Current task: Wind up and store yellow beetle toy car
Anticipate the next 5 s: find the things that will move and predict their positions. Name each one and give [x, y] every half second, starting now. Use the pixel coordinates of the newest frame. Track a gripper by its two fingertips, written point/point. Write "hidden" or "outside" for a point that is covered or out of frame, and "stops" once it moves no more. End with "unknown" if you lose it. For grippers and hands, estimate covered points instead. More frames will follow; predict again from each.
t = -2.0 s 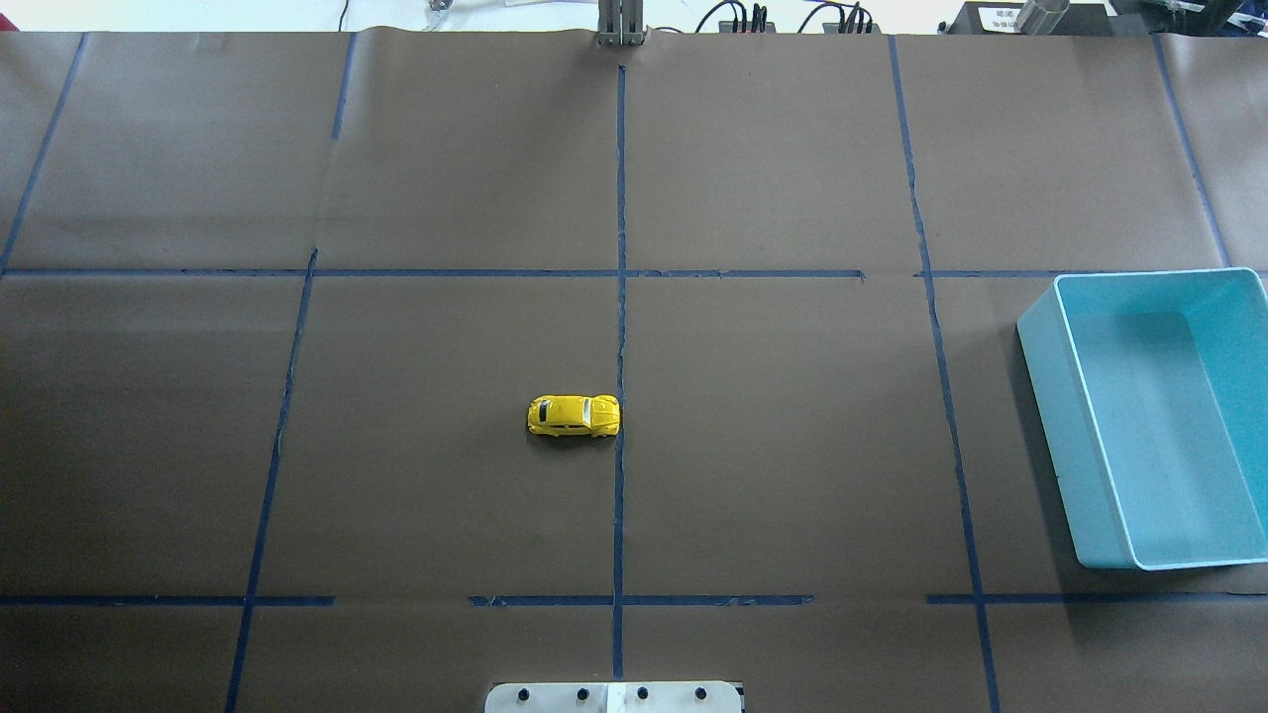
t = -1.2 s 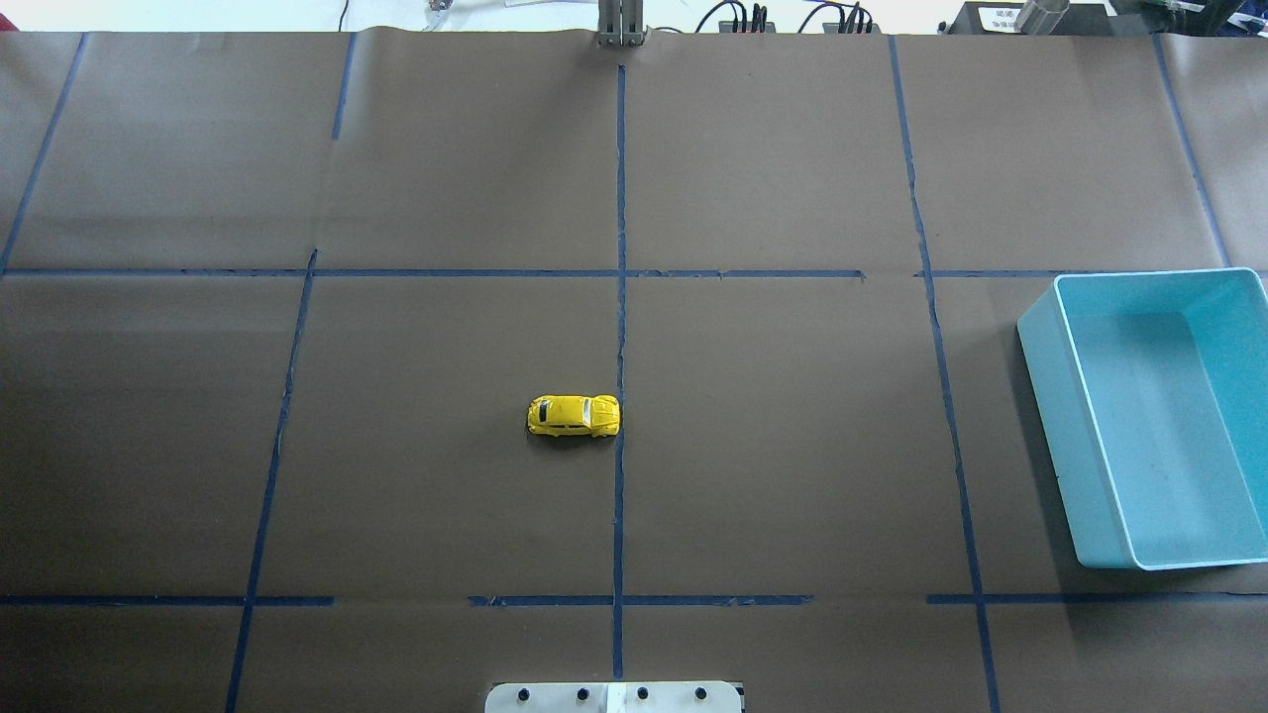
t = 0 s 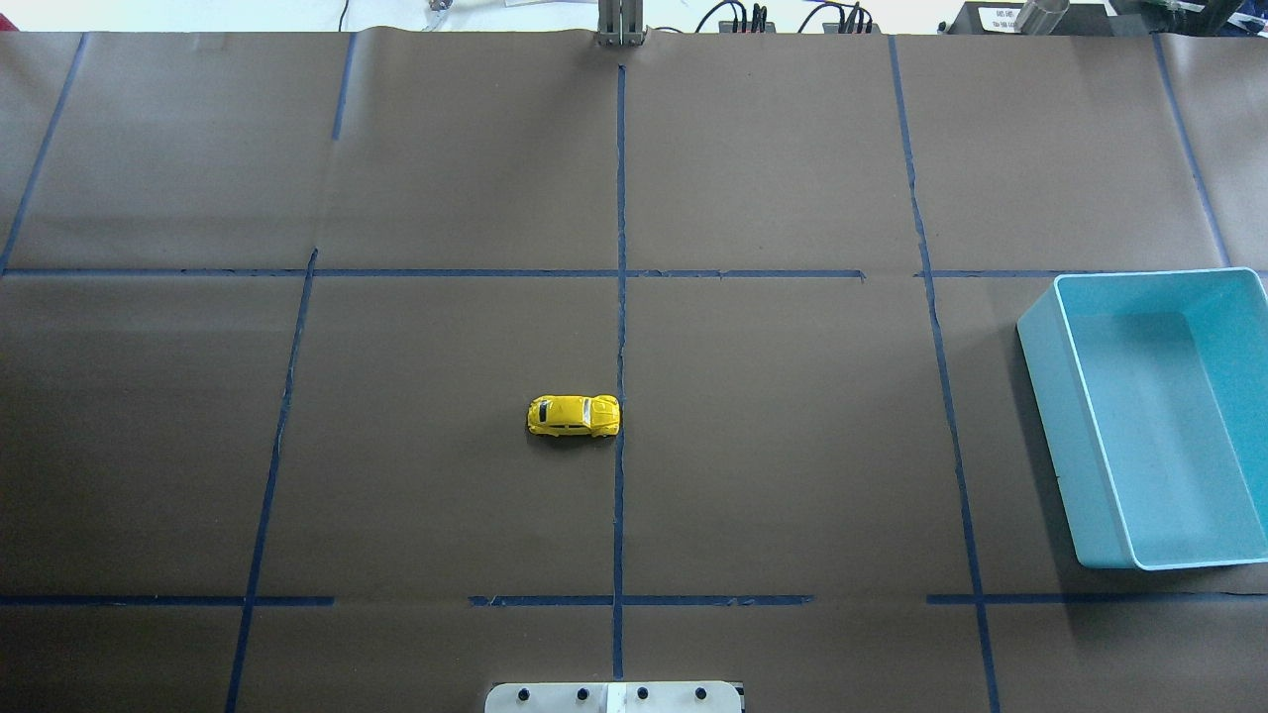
robot's left gripper: outside outside outside [166, 254]/[213, 327] [361, 322]/[379, 405] [495, 339]/[500, 421] [556, 368]/[553, 445] [571, 394]/[566, 469] [579, 386]/[576, 459] [595, 379]/[594, 450] [595, 380]/[595, 449]

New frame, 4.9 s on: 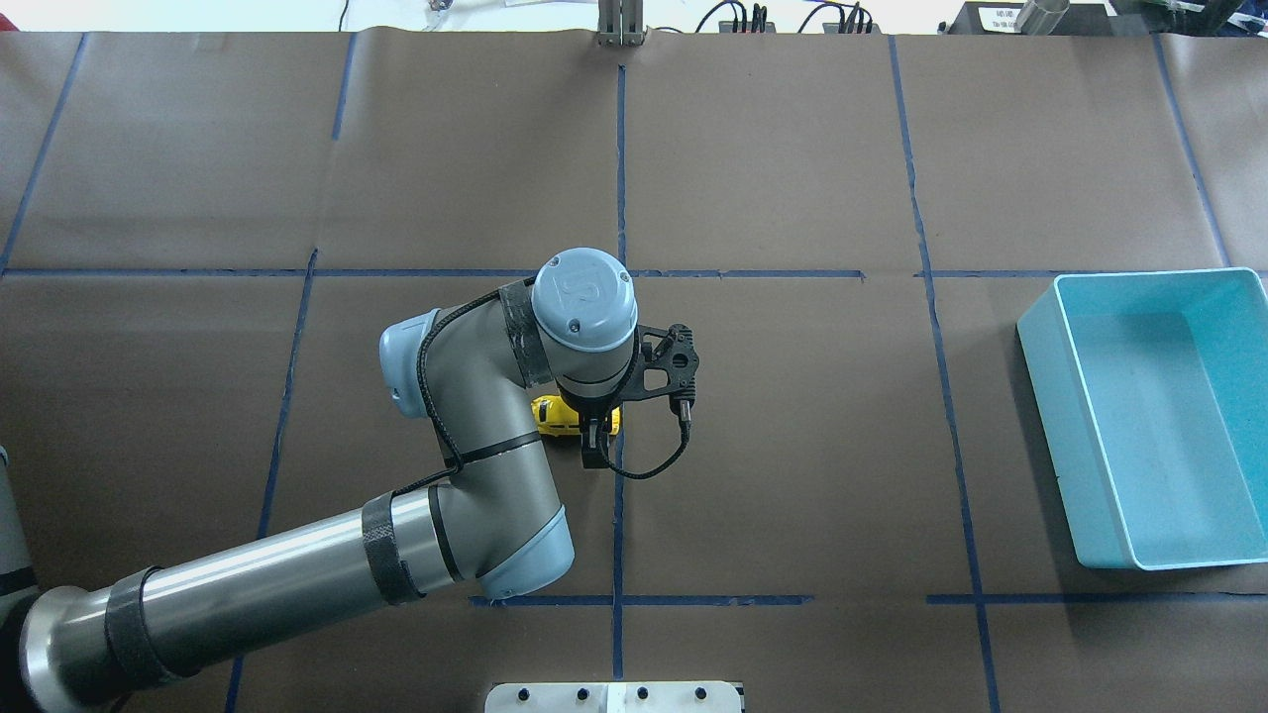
yellow beetle toy car: [573, 416] [573, 416] [574, 414] [573, 406] [579, 393] [585, 388] [580, 391] [554, 392] [492, 390] [404, 389] [413, 385]
robot's left gripper: [597, 379]/[596, 449] [594, 383]/[594, 448] [597, 392]/[597, 440] [598, 390]/[598, 429] [603, 374]/[602, 413] [611, 368]/[608, 407] [606, 370]/[603, 409] [584, 375]/[580, 413] [520, 373]/[514, 411] [433, 374]/[427, 412] [347, 350]/[341, 396]

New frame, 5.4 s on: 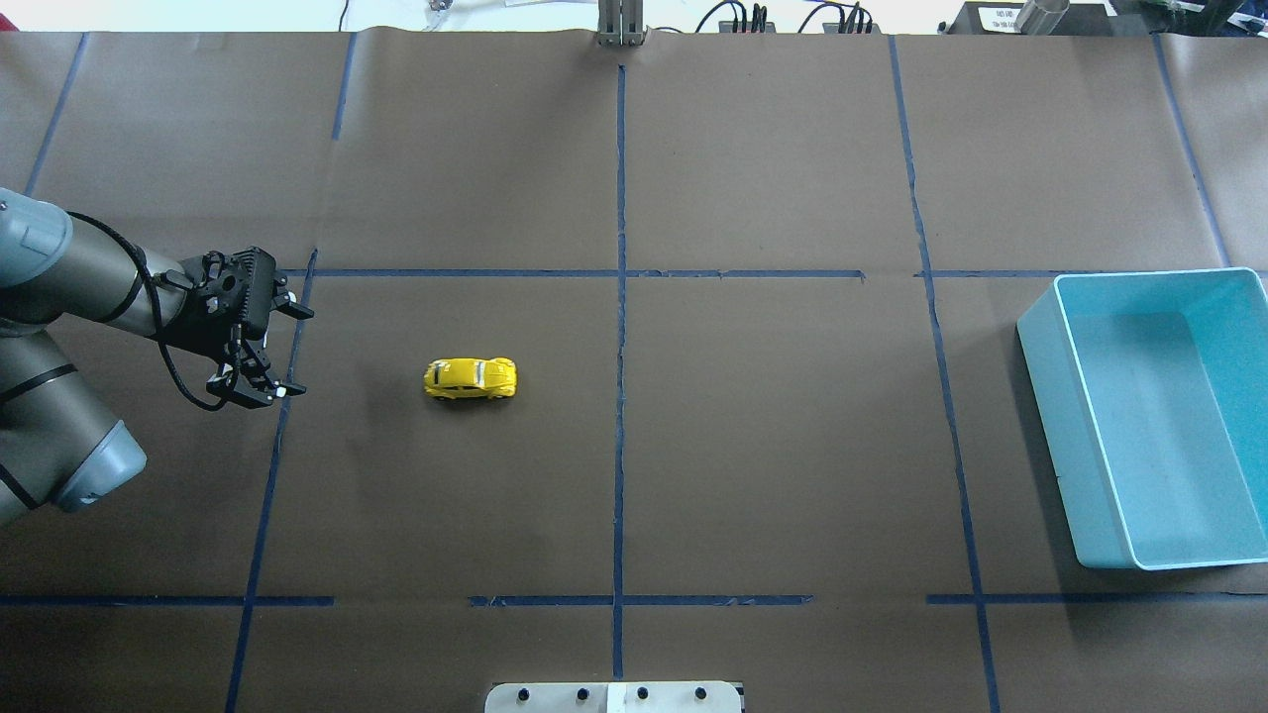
yellow beetle toy car: [470, 378] [638, 374] [807, 370] [975, 366] stops
robot's left gripper: [310, 321]/[302, 390] [293, 309]/[287, 377] [217, 280]/[221, 347] [92, 259]/[112, 318] outside outside outside outside outside outside outside
robot's right gripper: outside outside outside outside outside outside outside [1154, 292]/[1209, 239] [1006, 360]/[1024, 289] [996, 386]/[992, 316] [989, 388]/[982, 321]

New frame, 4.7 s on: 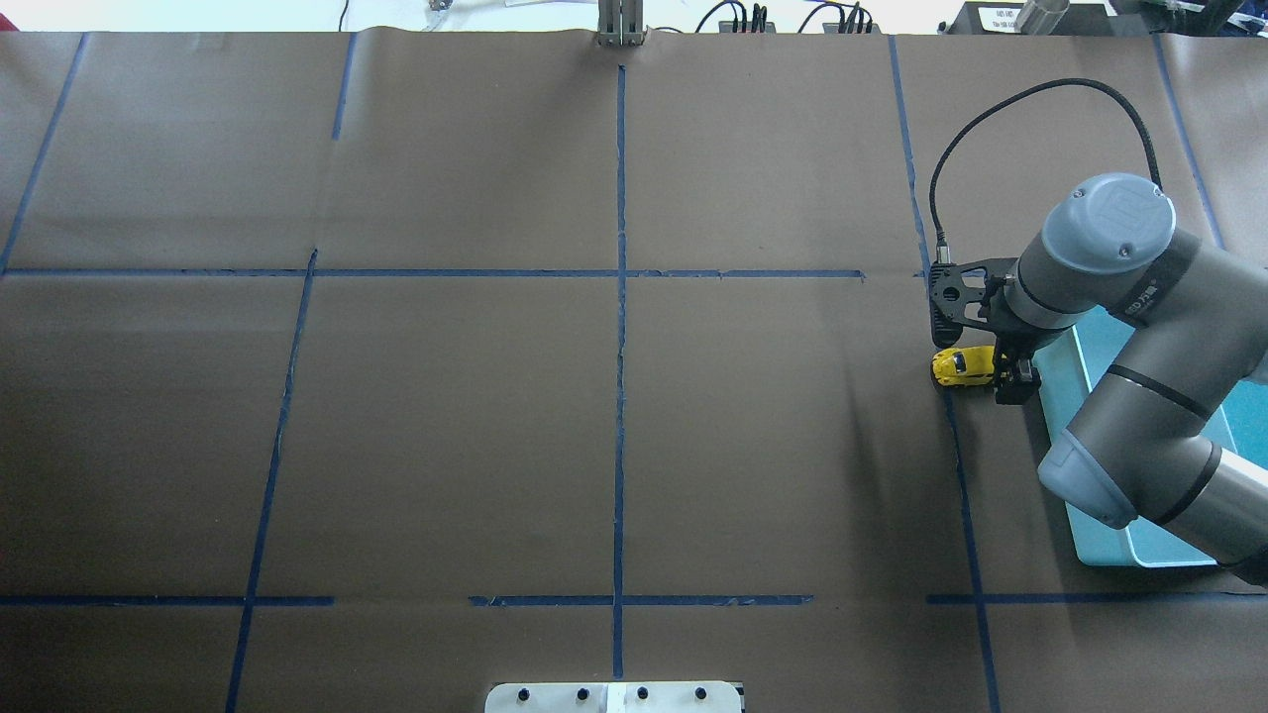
yellow beetle toy car: [979, 366] [979, 366] [979, 366] [979, 366] [988, 365] [1013, 359] [1116, 364] [1184, 378] [1173, 395] [1156, 407] [1150, 414]
robot's right gripper: [990, 387]/[984, 318] [989, 389]/[982, 322] [988, 394]/[980, 328] [981, 395]/[974, 336] [984, 392]/[979, 356] [1000, 388]/[996, 348] [1116, 388]/[1106, 345] [1202, 410]/[1189, 369] [1171, 418]/[1164, 381] [1149, 432]/[1142, 395] [1144, 439]/[1136, 402]

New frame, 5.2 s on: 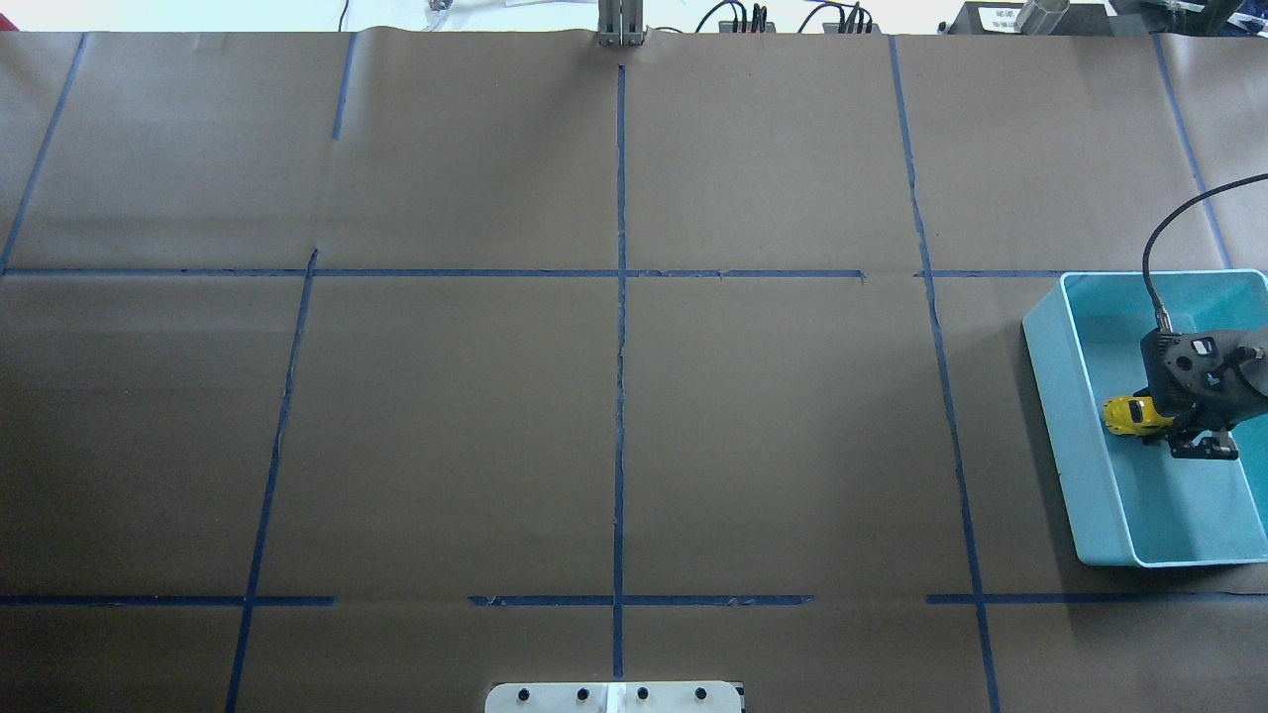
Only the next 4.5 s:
robot's right gripper: [1144, 441]/[1135, 400] [1156, 453]/[1141, 383] [1245, 432]/[1244, 359] outside outside outside outside stops

